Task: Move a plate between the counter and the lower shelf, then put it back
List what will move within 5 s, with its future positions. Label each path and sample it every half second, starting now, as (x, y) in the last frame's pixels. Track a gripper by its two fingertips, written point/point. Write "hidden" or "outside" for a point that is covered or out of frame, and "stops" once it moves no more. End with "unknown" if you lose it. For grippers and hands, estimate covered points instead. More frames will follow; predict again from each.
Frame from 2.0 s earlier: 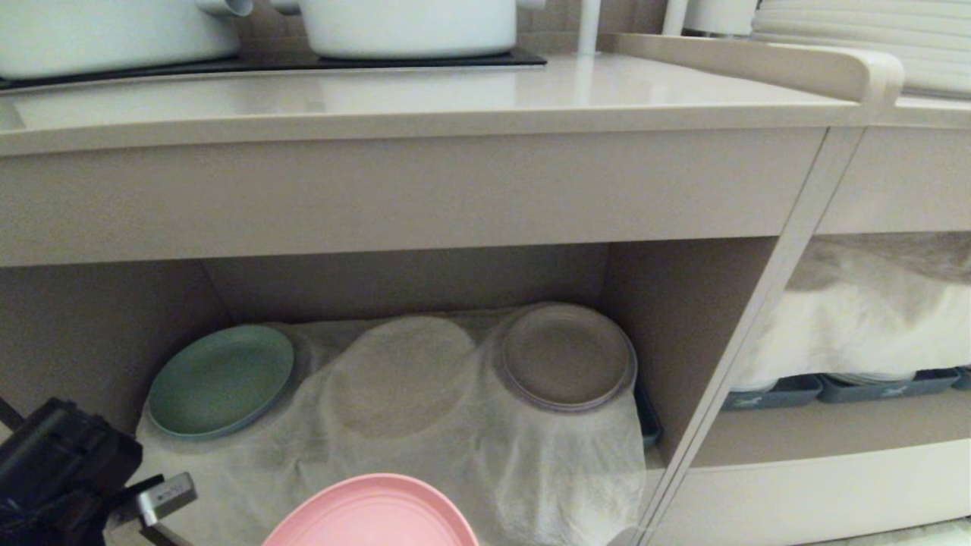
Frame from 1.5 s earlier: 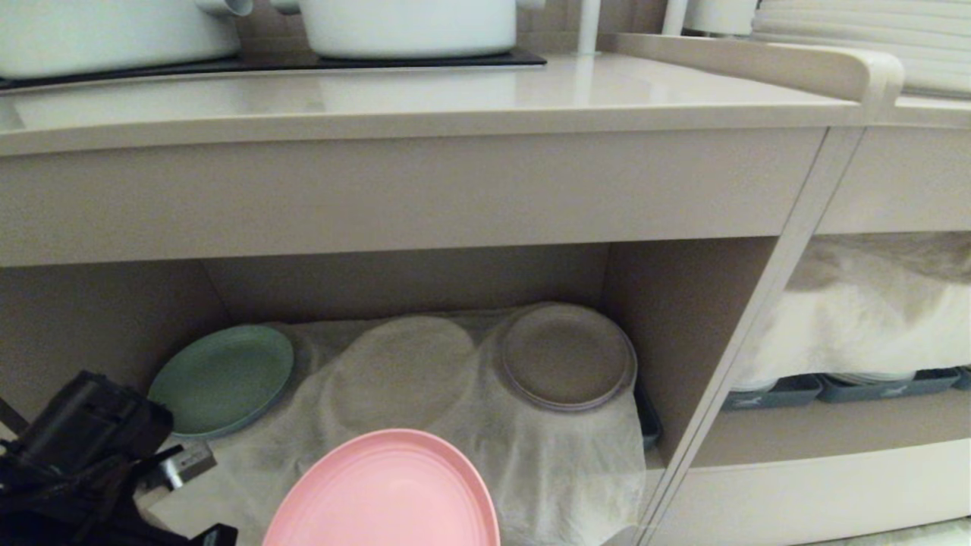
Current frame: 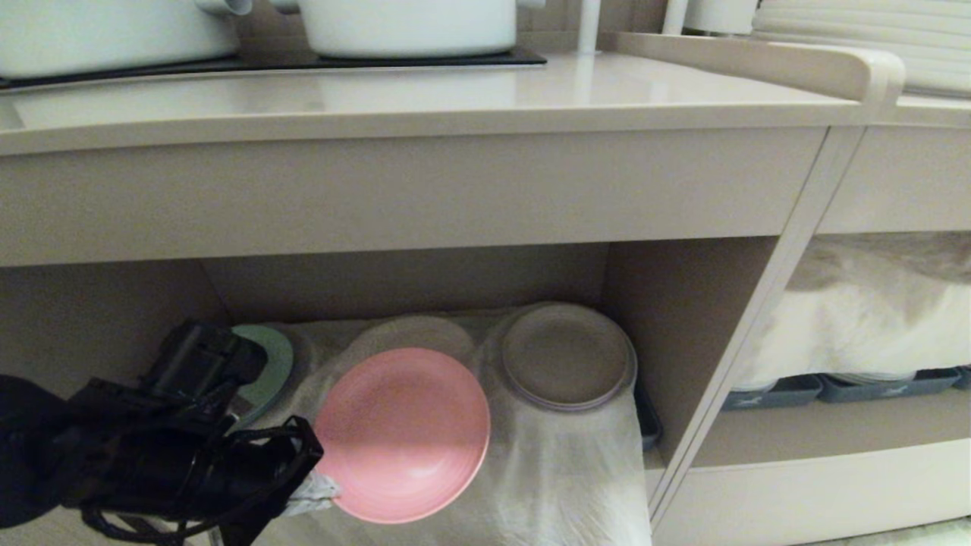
pink plate: (401, 435) (397, 413) (393, 391) (387, 384) (384, 387) (387, 381) (391, 373) stops
robot's left gripper: (335, 497)/(339, 493) (345, 466)/(348, 461) (350, 452)/(353, 448) (346, 446)/(348, 442) (349, 443)/(351, 439) (354, 433)/(355, 429) (358, 426)/(360, 423) stops

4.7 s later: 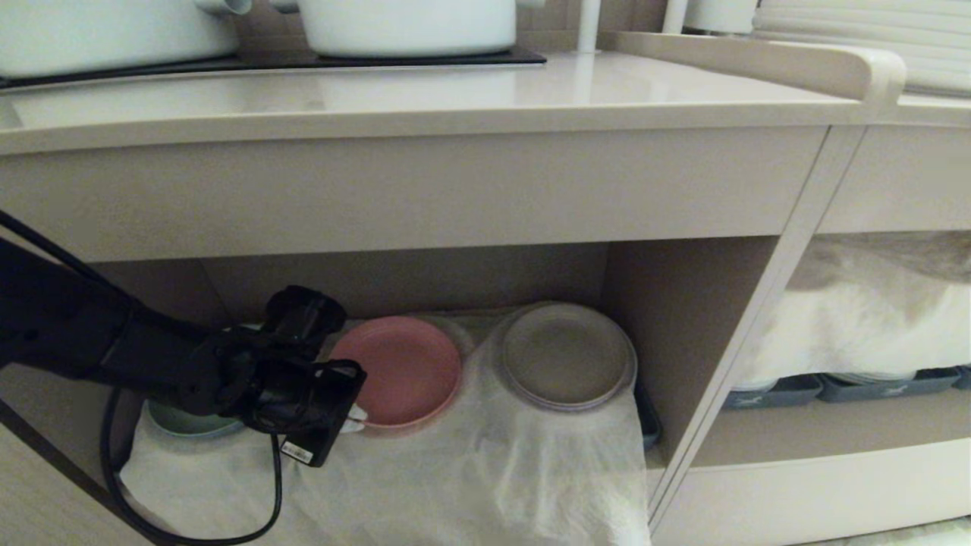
robot's left gripper: (363, 424)/(365, 420) (363, 424)/(365, 420) (360, 424)/(362, 421) (360, 428)/(362, 425) (363, 424)/(364, 421) (363, 428)/(365, 425) (365, 429)/(366, 426) (357, 445)/(372, 413) (350, 464)/(378, 406) (352, 468)/(385, 399) (343, 477)/(380, 404)

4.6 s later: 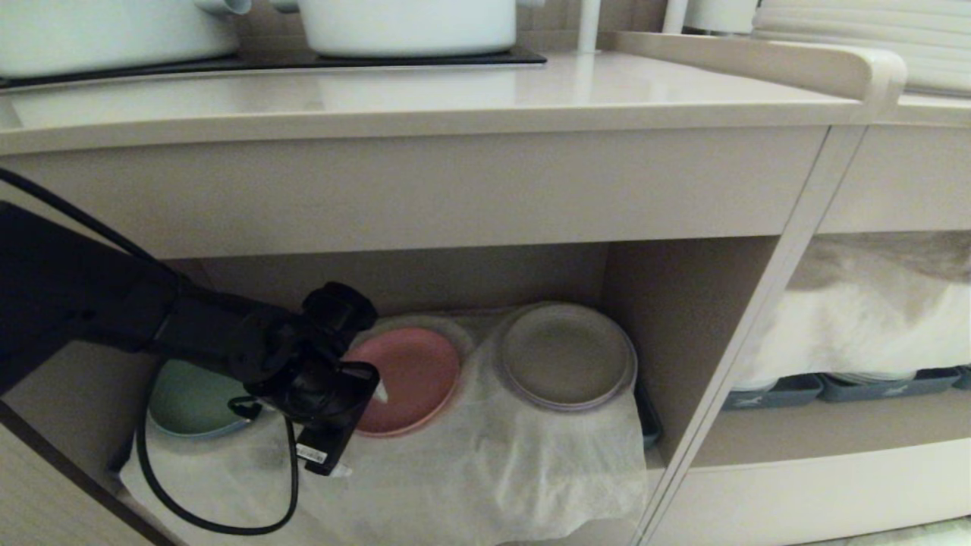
robot's left gripper: (350, 470)/(384, 401) (341, 479)/(379, 405) (330, 489)/(372, 410) (312, 515)/(360, 428) (288, 541)/(343, 444) outside/(308, 480) outside outside outside outside outside

